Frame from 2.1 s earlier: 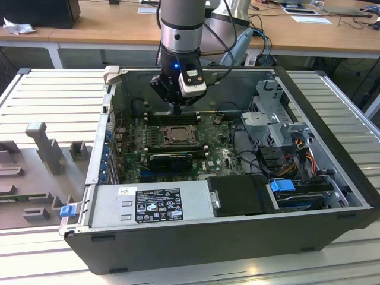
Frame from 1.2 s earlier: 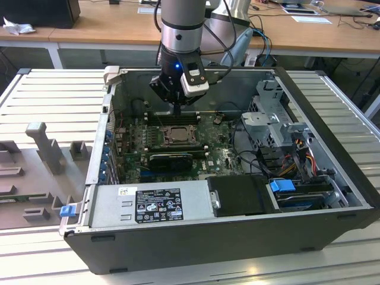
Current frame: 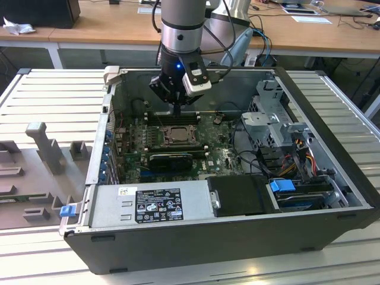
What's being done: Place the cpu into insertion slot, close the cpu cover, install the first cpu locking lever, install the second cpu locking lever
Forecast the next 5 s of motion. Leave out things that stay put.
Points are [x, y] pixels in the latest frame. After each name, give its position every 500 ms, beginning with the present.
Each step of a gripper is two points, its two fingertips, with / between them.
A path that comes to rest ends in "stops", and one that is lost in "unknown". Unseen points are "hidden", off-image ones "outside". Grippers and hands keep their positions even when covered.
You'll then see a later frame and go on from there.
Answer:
gripper: [177, 115]/[177, 115] [177, 115]/[176, 115] [176, 116]/[176, 116] [176, 116]/[176, 116] [172, 116]/[172, 116] [165, 116]/[164, 116] [162, 116]/[162, 116] [161, 116]/[161, 116] [156, 116]/[156, 116] [151, 117]/[151, 117] [148, 116]/[148, 116]

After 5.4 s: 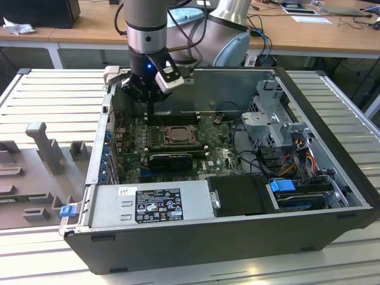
first metal CPU locking lever: [161, 122] [170, 122] [175, 122] [175, 122] [175, 122] [175, 122] [176, 122] stops
gripper: [148, 114]/[148, 114] [161, 114]/[161, 114] [171, 115]/[171, 115] [172, 115]/[172, 115] [176, 116]/[175, 116] [177, 117]/[177, 117] [179, 118]/[179, 118] [182, 119]/[181, 119] [182, 120]/[182, 120] stops

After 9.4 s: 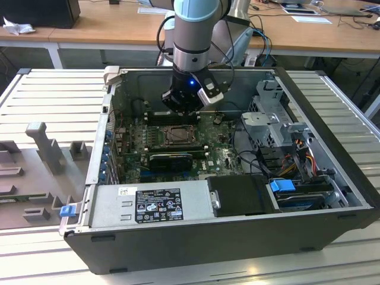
gripper: [185, 122]/[184, 122] [185, 123]/[185, 123] [185, 124]/[185, 124] [185, 124]/[185, 124] [185, 123]/[185, 123] [186, 121]/[185, 121] [186, 125]/[186, 125] [187, 125]/[186, 125] [187, 130]/[187, 130] [188, 130]/[188, 130] [188, 133]/[188, 133]

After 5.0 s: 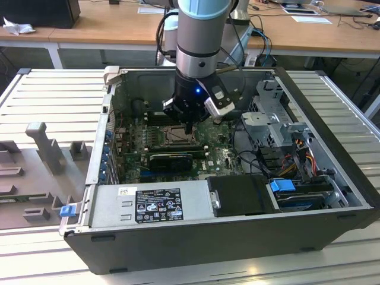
second metal CPU locking lever: [180, 138] [179, 139] [178, 141] [178, 142] stops
gripper: [188, 133]/[188, 133] [186, 137]/[186, 137] [178, 138]/[178, 138] [174, 140]/[173, 140] [172, 143]/[171, 143] [168, 145]/[167, 145] [164, 144]/[164, 144] [163, 145]/[163, 145] [163, 145]/[163, 145] [163, 143]/[163, 143] [163, 140]/[163, 140]

